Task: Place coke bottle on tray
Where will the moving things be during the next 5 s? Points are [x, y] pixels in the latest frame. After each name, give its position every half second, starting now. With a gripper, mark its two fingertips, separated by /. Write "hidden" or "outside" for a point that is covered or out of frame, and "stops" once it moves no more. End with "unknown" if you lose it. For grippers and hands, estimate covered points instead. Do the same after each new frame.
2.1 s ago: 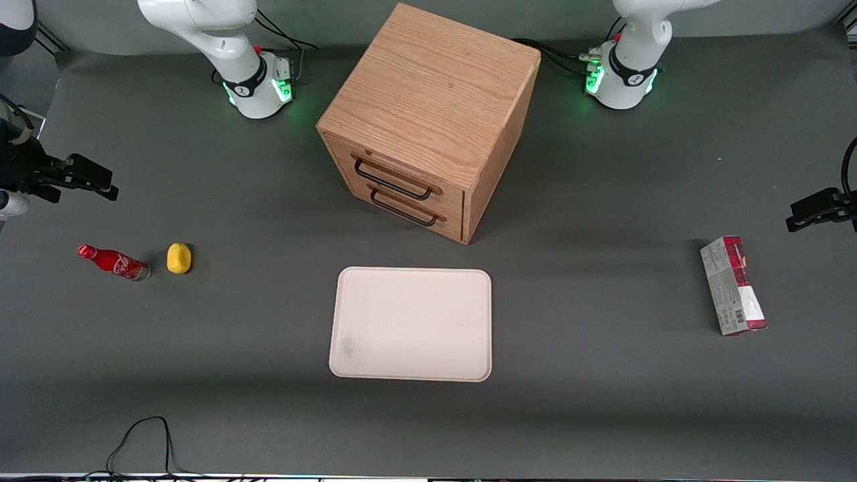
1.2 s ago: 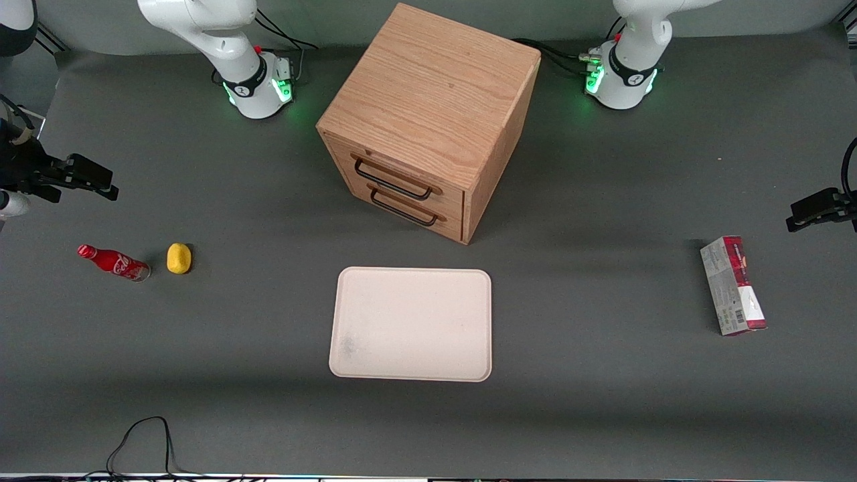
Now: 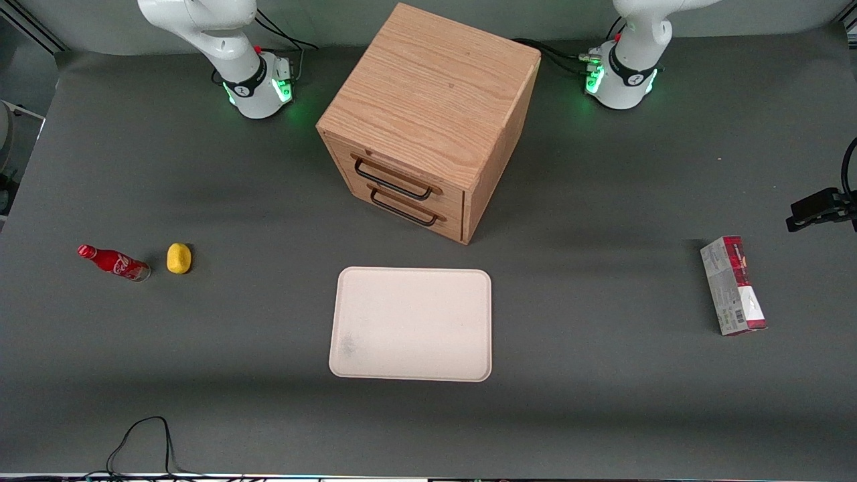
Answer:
red coke bottle: [116, 264] [116, 264] [116, 264] [116, 264] [116, 264] [114, 263] [110, 263] [86, 253] [38, 234] [39, 232] [160, 265]
gripper: outside/[3, 184] outside/[17, 201] [19, 227]/[63, 226] [56, 243]/[96, 243] [75, 252]/[112, 252] [82, 255]/[114, 254] [93, 257]/[107, 256] [51, 248]/[66, 247] outside outside [138, 260]/[158, 250]

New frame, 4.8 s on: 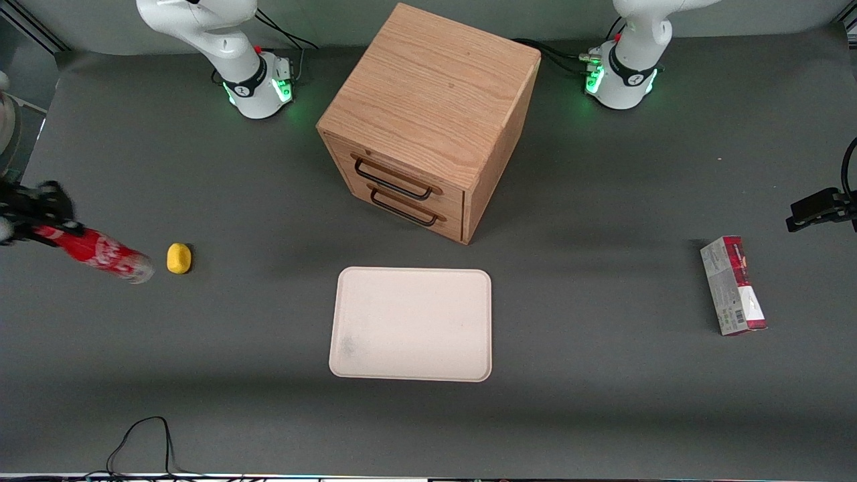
red coke bottle: [96, 250] [246, 286] [289, 301] [325, 316] [348, 327] [348, 333] stops
gripper: [61, 241]/[82, 233] [220, 280]/[239, 271] [297, 271]/[316, 263] [320, 308]/[336, 301] [334, 327]/[349, 321] [332, 332]/[352, 325] [318, 336]/[360, 323] [277, 293]/[326, 278] [176, 230]/[232, 221] [85, 207]/[137, 207] [77, 206]/[128, 206]

